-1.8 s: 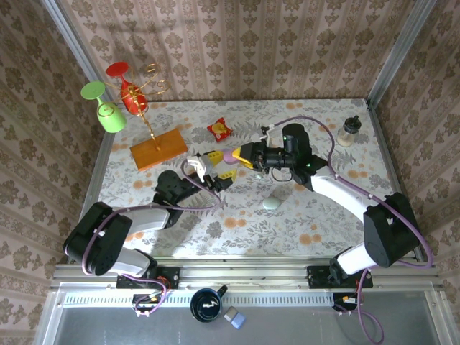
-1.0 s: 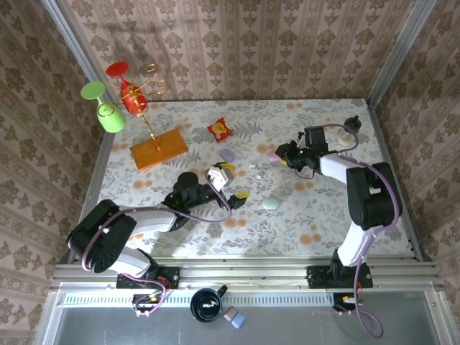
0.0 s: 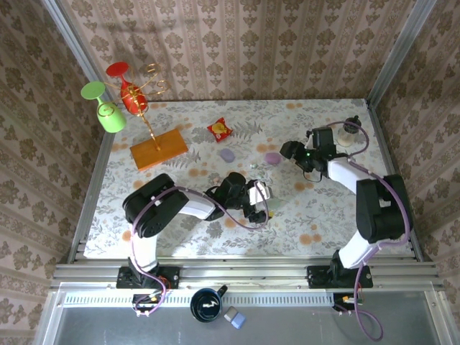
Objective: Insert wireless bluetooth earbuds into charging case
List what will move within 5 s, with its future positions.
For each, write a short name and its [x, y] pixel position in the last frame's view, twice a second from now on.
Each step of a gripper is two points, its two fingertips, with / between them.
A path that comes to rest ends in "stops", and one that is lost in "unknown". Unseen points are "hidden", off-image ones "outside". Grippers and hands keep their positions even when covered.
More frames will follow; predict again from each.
mint green earbud charging case: [271, 203] [271, 203] [268, 201] [264, 190] [259, 178] [259, 179] [258, 179] [257, 175] [255, 167] [253, 158] [250, 157]
robot's left gripper: [268, 191]/[274, 213] [273, 199]/[275, 212] [266, 199]/[269, 207] [262, 178]/[266, 187] [263, 175]/[266, 185] [261, 177]/[264, 187] [261, 176]/[264, 186] [254, 168]/[261, 185] [236, 164]/[250, 184] [234, 154]/[248, 174] [250, 152]/[258, 170]
robot's right gripper: [283, 150]/[294, 158] [299, 153]/[311, 162] [300, 158]/[312, 167] [284, 175]/[292, 180] [263, 180]/[269, 186] [259, 175]/[262, 178] [260, 175]/[262, 178] [260, 172]/[262, 174] [260, 160]/[261, 163] [259, 150]/[258, 154] [253, 153]/[252, 158]

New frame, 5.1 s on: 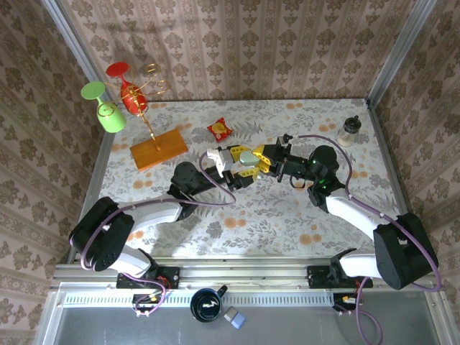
mint green earbud charging case: [249, 157] [249, 156] [249, 156] [249, 156] [249, 156] [250, 157] [251, 160] [252, 167] [253, 169] [250, 169] [242, 170]
robot's left gripper: [252, 152]/[259, 168] [252, 152]/[259, 167] [253, 152]/[259, 167] [253, 152]/[259, 167] [253, 153]/[259, 166] [254, 155]/[258, 165] [255, 157]/[258, 166] [255, 167]/[258, 176] [254, 168]/[257, 177] [254, 169]/[257, 178] [242, 171]/[246, 179]
robot's right gripper: [253, 153]/[252, 158] [254, 151]/[253, 155] [254, 150]/[253, 154] [254, 150]/[253, 154] [254, 151]/[253, 155] [255, 152]/[254, 156] [260, 152]/[260, 161] [267, 171]/[277, 162] [254, 176]/[266, 161] [255, 160]/[270, 148] [258, 157]/[273, 147]

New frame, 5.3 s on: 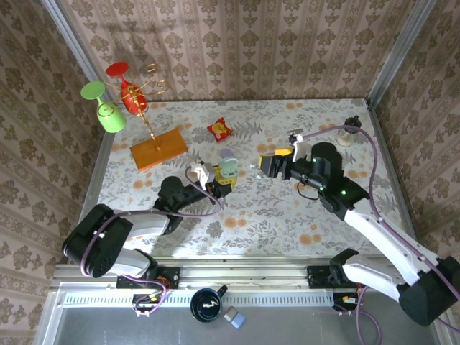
mint green earbud charging case: [229, 168] [222, 172] [221, 174] [221, 174] [221, 175] [221, 175] [223, 177] [224, 180] stops
mint green earbud: [253, 166] [253, 166] [253, 166] [253, 166] [252, 166] [251, 166] [254, 164] [252, 171] [231, 181] hidden hidden
robot's left gripper: [232, 171]/[236, 178] [224, 174]/[229, 181] [222, 175]/[228, 182] [223, 175]/[228, 183] [223, 176]/[229, 183] [224, 176]/[229, 183] [225, 178]/[230, 186] [226, 181]/[231, 188] stops
robot's right gripper: [260, 157]/[275, 151] [257, 169]/[267, 173] [253, 158]/[260, 163] [251, 162]/[257, 166] [250, 161]/[255, 165] [250, 161]/[253, 164] [254, 158]/[257, 160] [252, 166]/[256, 167] [229, 179]/[234, 178] [223, 184]/[227, 183] [221, 184]/[226, 183]

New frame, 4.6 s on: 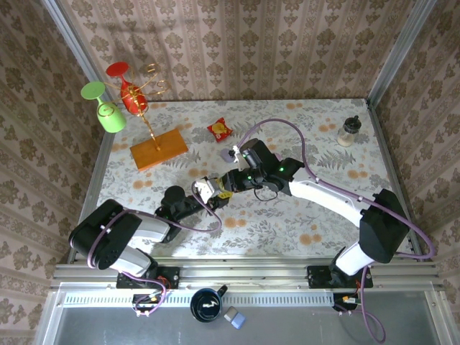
mint green earbud charging case: [226, 183] [226, 183] [227, 182] [224, 180] [205, 170] [191, 166] [188, 166] [188, 166] [189, 166] [198, 169] [208, 173]
mint green earbud: hidden hidden [226, 184] [223, 182] [204, 173] [190, 169] [188, 169] [188, 169] [189, 169] [198, 172] [207, 175]
robot's left gripper: [228, 183]/[233, 191] [228, 183]/[233, 191] [228, 183]/[233, 191] [227, 182]/[232, 190] [207, 173]/[214, 177] [188, 169]/[196, 172] [188, 169]/[196, 172] [188, 169]/[196, 172] [190, 169]/[198, 172] [196, 172]/[203, 176] [210, 176]/[217, 182]
robot's right gripper: [222, 183]/[226, 182] [220, 184]/[226, 183] [237, 178]/[245, 177] [264, 171]/[274, 170] [258, 174]/[267, 169] [254, 176]/[260, 170] [255, 177]/[260, 171] [256, 179]/[260, 174] [258, 177]/[260, 174] [264, 180]/[268, 179] [260, 189]/[264, 189]

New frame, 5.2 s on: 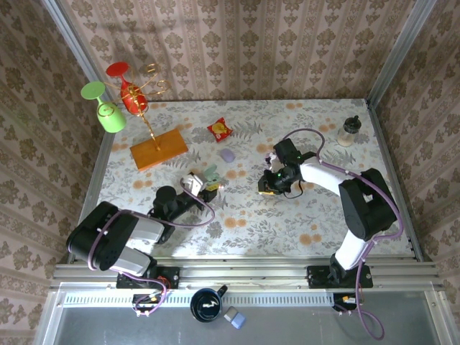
robot's right gripper: [259, 190]/[262, 191] [263, 190]/[267, 191] [263, 196]/[269, 197] [258, 189]/[267, 190] [254, 185]/[263, 185] [259, 193]/[267, 193] [260, 201]/[268, 202] [259, 190]/[267, 191] [259, 191]/[265, 192] [259, 194]/[264, 195] [261, 195]/[264, 195]

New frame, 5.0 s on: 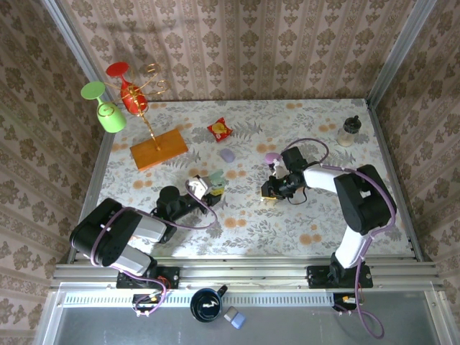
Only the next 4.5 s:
mint green earbud charging case: [217, 179] [227, 184] [234, 188] [236, 188] [235, 189] [234, 188] [234, 189] [234, 190] [232, 189] [230, 189]
mint green earbud: [216, 181] [226, 186] [232, 189] [234, 189] [233, 190] [233, 189] [233, 189] [233, 190] [231, 190] hidden
mint green earbud: [263, 199] [264, 184] [251, 190] [242, 192] [240, 190] [237, 190] [236, 193] [235, 193] [233, 193] hidden
robot's left gripper: [218, 181]/[224, 188] [229, 185]/[233, 193] [237, 189]/[240, 198] [237, 189]/[241, 198] [238, 191]/[241, 200] [237, 190]/[240, 199] [237, 190]/[240, 199] [238, 192]/[240, 201] [234, 189]/[238, 198] [232, 185]/[236, 194]
robot's right gripper: [261, 195]/[264, 195] [264, 179]/[266, 179] [250, 187]/[252, 185] [242, 189]/[244, 187] [241, 188]/[242, 186] [240, 189]/[241, 186] [239, 189]/[244, 183] [236, 172]/[244, 166] [224, 185]/[232, 179] [239, 179]/[251, 176]

